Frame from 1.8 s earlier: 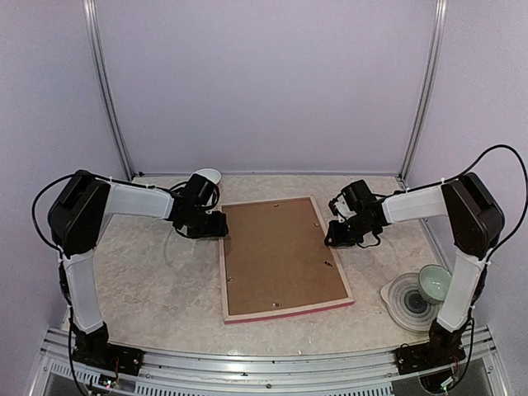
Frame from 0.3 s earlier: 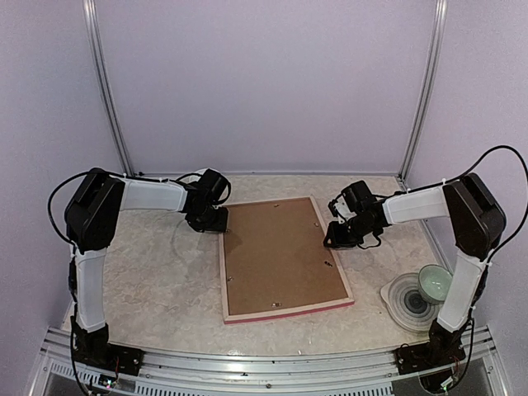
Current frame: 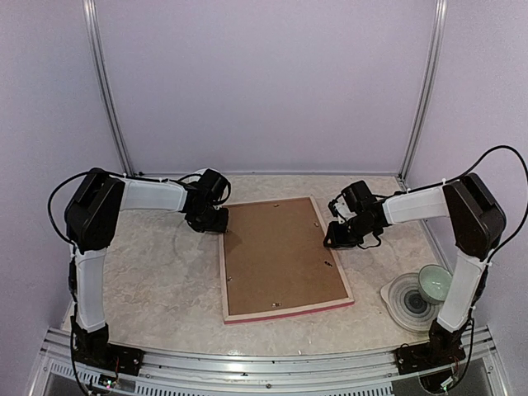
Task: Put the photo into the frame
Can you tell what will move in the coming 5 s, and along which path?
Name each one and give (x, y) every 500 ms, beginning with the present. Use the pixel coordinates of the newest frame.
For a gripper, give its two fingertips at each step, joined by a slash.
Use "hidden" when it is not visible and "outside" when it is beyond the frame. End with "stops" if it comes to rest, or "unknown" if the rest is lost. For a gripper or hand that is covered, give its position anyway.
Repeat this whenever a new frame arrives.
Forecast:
robot's left gripper: (212, 227)/(225, 228) (213, 228)/(225, 229) (203, 220)/(223, 220) (205, 239)/(232, 239) (214, 246)/(234, 246) (209, 235)/(228, 234) (213, 240)/(231, 240) stops
robot's right gripper: (324, 244)/(331, 244) (324, 244)/(331, 244) (324, 245)/(331, 245) (321, 231)/(334, 231) (319, 214)/(333, 215) (319, 218)/(330, 219) (315, 224)/(324, 224) (316, 221)/(323, 221) (315, 222)/(322, 222) stops

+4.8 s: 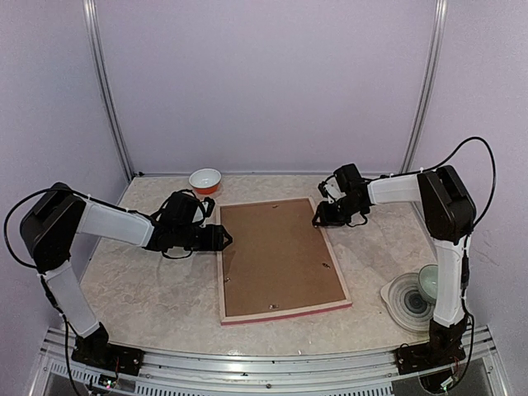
robot's left gripper: (214, 241)/(231, 241) (215, 241)/(231, 240) (215, 241)/(231, 240) (216, 241)/(231, 240) (216, 241)/(230, 240) (217, 241)/(229, 241) (219, 244)/(226, 243) (212, 242)/(221, 242) stops

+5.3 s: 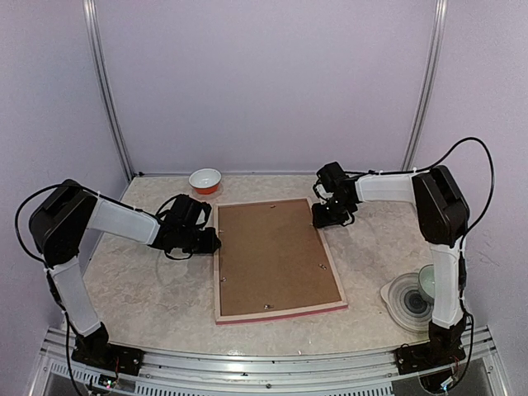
robot's right gripper: (315, 224)/(327, 222) (316, 223)/(325, 221) (317, 218)/(328, 216) (320, 224)/(331, 222) (319, 248)/(332, 245) (318, 257)/(331, 253) (318, 260)/(330, 255) (320, 265)/(334, 259) stops

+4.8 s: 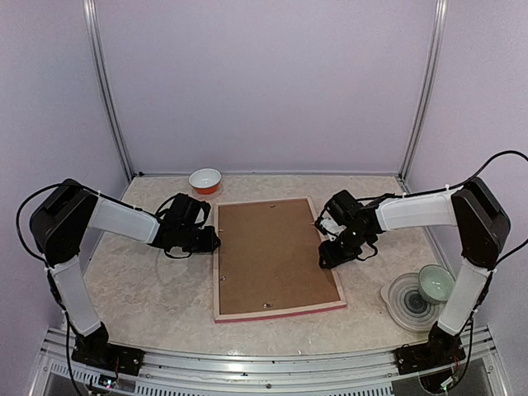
robot's left gripper: (214, 244)/(219, 244) (214, 244)/(219, 244) (214, 244)/(219, 244) (214, 244)/(219, 243) (214, 244)/(219, 243) (214, 244)/(219, 243) (214, 244)/(220, 244) (214, 245)/(221, 244) (213, 246)/(224, 245) (215, 246)/(227, 245) (224, 236)/(236, 234)
robot's right gripper: (321, 265)/(333, 261) (324, 264)/(333, 261) (326, 263)/(333, 261) (327, 263)/(333, 261) (325, 264)/(334, 260) (327, 266)/(335, 262) (328, 264)/(341, 257) (325, 249)/(339, 244) (319, 235)/(335, 234) (315, 246)/(330, 247) (318, 250)/(333, 252)

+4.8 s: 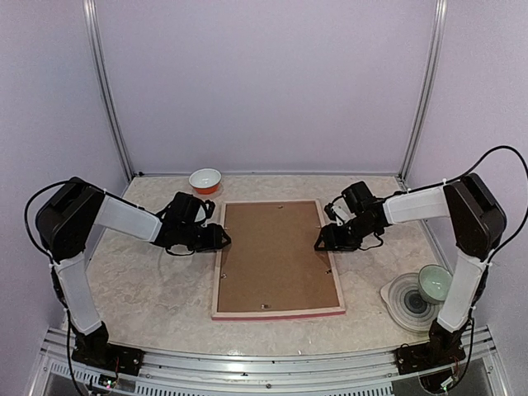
wooden picture frame with brown backing: (275, 256) (279, 253) (284, 250) (286, 249) (286, 249) (286, 249) (286, 249) (287, 249) (285, 248) (282, 249) (279, 248)
robot's left gripper: (218, 243)/(230, 241) (233, 228)/(244, 225) (247, 216)/(258, 213) (217, 202)/(237, 196) (193, 235)/(220, 228) (197, 274)/(224, 267) (206, 286)/(232, 279) (216, 283)/(242, 276) (210, 274)/(235, 266) (205, 257)/(229, 249) (203, 244)/(227, 235)
robot's right gripper: (315, 248)/(330, 249) (323, 256)/(338, 257) (332, 262)/(348, 264) (347, 228)/(369, 233) (349, 208)/(374, 217) (346, 195)/(368, 204) (343, 196)/(363, 205) (338, 201)/(355, 210) (342, 211)/(359, 219) (341, 226)/(359, 234) (339, 235)/(357, 243)

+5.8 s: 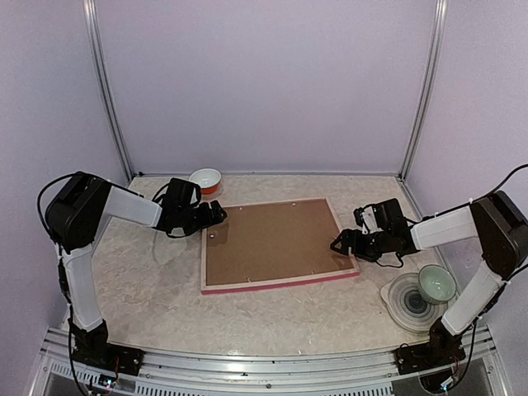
robot's left gripper: (204, 226)/(226, 216) (196, 232)/(219, 222) (192, 234)/(213, 227) (195, 236)/(213, 231) (199, 238)/(215, 235) (199, 238)/(213, 235) (200, 238)/(212, 236) (202, 238)/(211, 236) (202, 238)/(209, 236) (202, 237)/(208, 235) (195, 231)/(208, 229)

